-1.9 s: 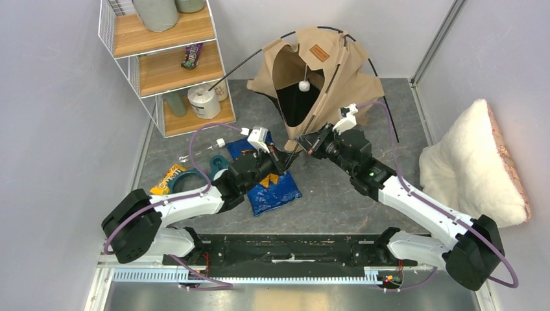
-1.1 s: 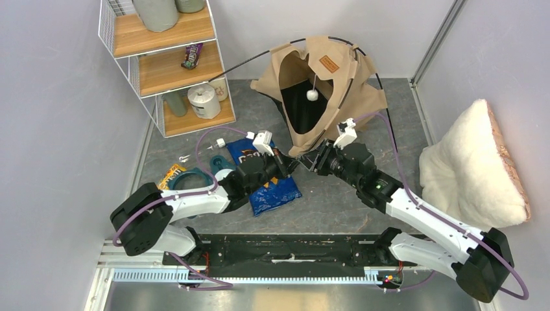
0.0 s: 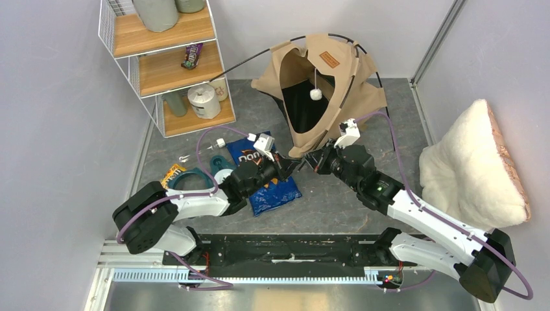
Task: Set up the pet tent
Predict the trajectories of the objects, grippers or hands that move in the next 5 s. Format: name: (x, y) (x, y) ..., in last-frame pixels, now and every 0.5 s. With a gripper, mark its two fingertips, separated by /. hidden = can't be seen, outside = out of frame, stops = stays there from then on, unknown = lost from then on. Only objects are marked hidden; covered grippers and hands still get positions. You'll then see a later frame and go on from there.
robot's right gripper: (305, 154)/(305, 154) (306, 141)/(306, 141) (304, 133)/(304, 133) (303, 130)/(303, 130) (303, 130)/(303, 130) (304, 132)/(304, 132) (304, 136)/(304, 136) (304, 135)/(304, 135) (304, 131)/(304, 131) (306, 133)/(306, 133) (306, 136)/(306, 136)

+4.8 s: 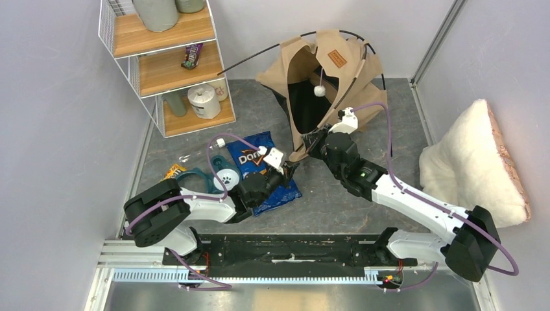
tan fabric pet tent: (322, 85) (321, 86) (320, 87) (320, 87) (320, 90) (320, 94) (322, 103) (326, 105) (329, 113) stops
robot's left gripper: (299, 162)/(299, 162) (299, 163)/(299, 163) (299, 164)/(299, 164) (298, 163)/(298, 163) (299, 165)/(299, 165) (298, 171)/(303, 176) (282, 164)/(290, 170) (261, 155)/(272, 159) (249, 155)/(262, 160) (233, 152)/(254, 157) (231, 153)/(251, 158)
robot's right gripper: (306, 135)/(306, 135) (307, 139)/(307, 139) (306, 140)/(306, 140) (302, 139)/(302, 139) (299, 144)/(299, 144) (304, 153)/(304, 153) (311, 168)/(315, 168) (319, 155)/(341, 155) (337, 147)/(361, 148) (353, 113)/(379, 115) (356, 104)/(369, 104)

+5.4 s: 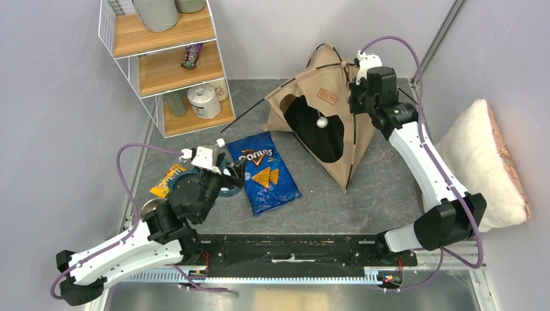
tan fabric pet tent: (328, 111) (332, 106) (334, 101) (326, 107) (312, 116) (303, 121) (303, 121) (304, 116) (302, 104) (297, 103) (295, 105)
robot's left gripper: (226, 153)/(247, 157) (223, 152)/(244, 157) (222, 152)/(243, 157) (221, 150)/(242, 154) (221, 150)/(242, 154) (228, 151)/(249, 156) (230, 151)/(251, 156) (228, 150)/(249, 155) (228, 151)/(249, 156) (229, 152)/(250, 156) (207, 140)/(229, 141)
robot's right gripper: (351, 100)/(351, 100) (351, 86)/(351, 86) (361, 74)/(361, 74) (351, 88)/(351, 88) (343, 92)/(343, 92) (350, 94)/(363, 93) (338, 140)/(345, 142) (357, 141)/(368, 149) (364, 121)/(374, 129) (342, 132)/(357, 139) (266, 150)/(282, 149)

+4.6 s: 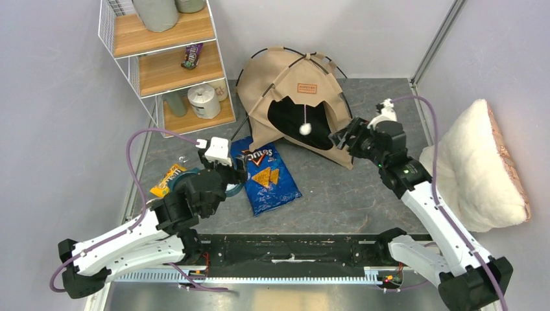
tan fabric pet tent: (295, 105) (296, 105) (296, 105) (299, 104) (320, 102) (322, 103) (320, 102) (316, 97) stops
robot's left gripper: (225, 151)/(247, 155) (202, 140)/(224, 139) (191, 143)/(214, 141) (191, 144)/(213, 143) (227, 155)/(248, 158) (252, 167)/(271, 174) (260, 169)/(279, 177) (279, 152)/(296, 160) (285, 142)/(302, 149) (290, 140)/(302, 144) (296, 143)/(296, 143)
robot's right gripper: (330, 136)/(344, 141) (246, 152)/(262, 150) (218, 144)/(228, 143) (240, 151)/(240, 151) (280, 157)/(280, 157) (283, 165)/(283, 165) (275, 155)/(275, 155) (269, 143)/(269, 143) stops

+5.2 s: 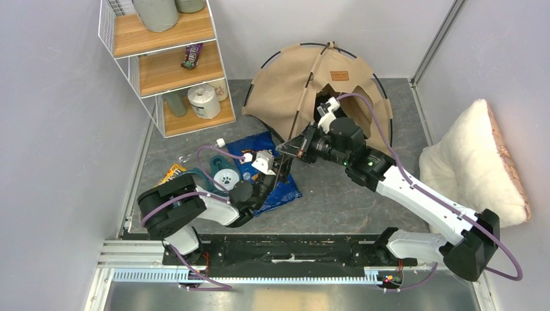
tan fabric pet tent: (319, 98) (319, 99) (319, 101) (318, 102) (316, 103) (319, 104) (319, 104) (316, 104) (311, 108) stops
robot's left gripper: (295, 151)/(295, 151) (290, 161)/(290, 161) (284, 165)/(284, 165) (280, 166)/(280, 166) (277, 168)/(277, 168) (275, 170)/(275, 170) (274, 169)/(274, 169) (270, 165)/(270, 165) (269, 167)/(269, 167) stops
robot's right gripper: (279, 148)/(279, 148) (289, 144)/(289, 144) (289, 133)/(289, 133) (288, 133)/(288, 133) (288, 133)/(288, 133) (287, 133)/(287, 133) (286, 133)/(286, 133) (284, 133)/(284, 133) (269, 145)/(269, 145) (267, 153)/(273, 154) (261, 167)/(266, 166)

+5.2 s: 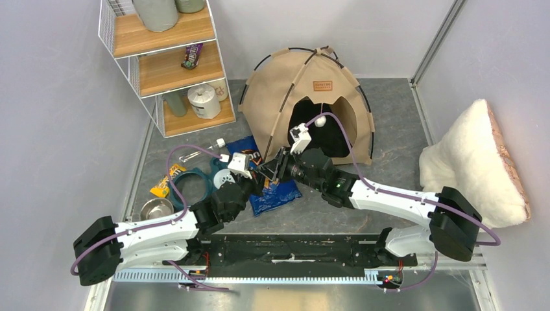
robot's right gripper: (258, 168)/(263, 167) (262, 163)/(262, 163) (266, 152)/(266, 152) stops

